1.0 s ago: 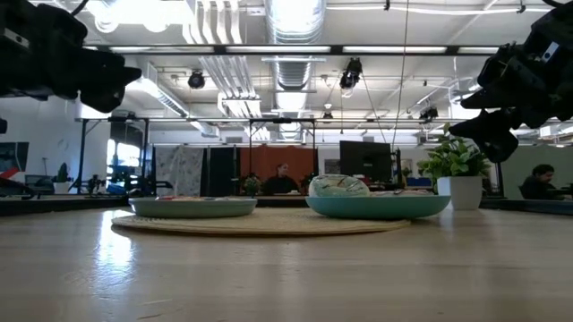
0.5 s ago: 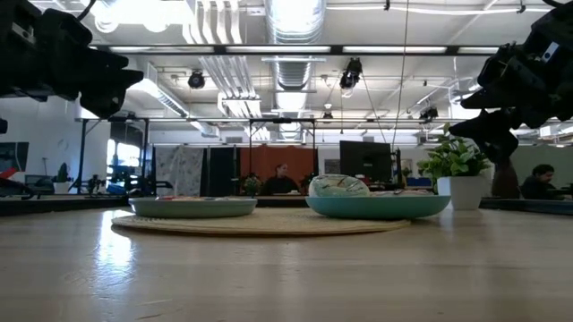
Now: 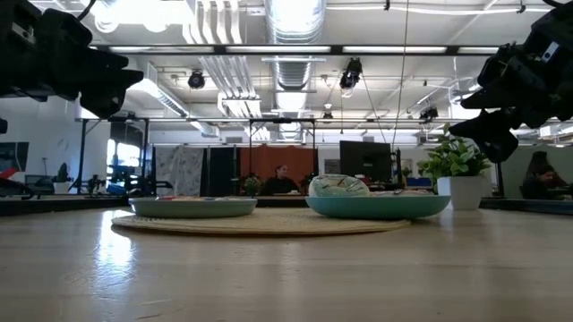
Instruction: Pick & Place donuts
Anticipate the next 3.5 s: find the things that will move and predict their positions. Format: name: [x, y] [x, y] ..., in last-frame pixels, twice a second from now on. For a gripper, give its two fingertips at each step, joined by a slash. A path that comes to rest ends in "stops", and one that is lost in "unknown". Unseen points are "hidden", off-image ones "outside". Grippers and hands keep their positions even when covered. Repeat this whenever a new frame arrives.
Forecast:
robot's right gripper: [462, 109]/[452, 131] [476, 47]/[453, 64] [476, 63]/[455, 77] stops

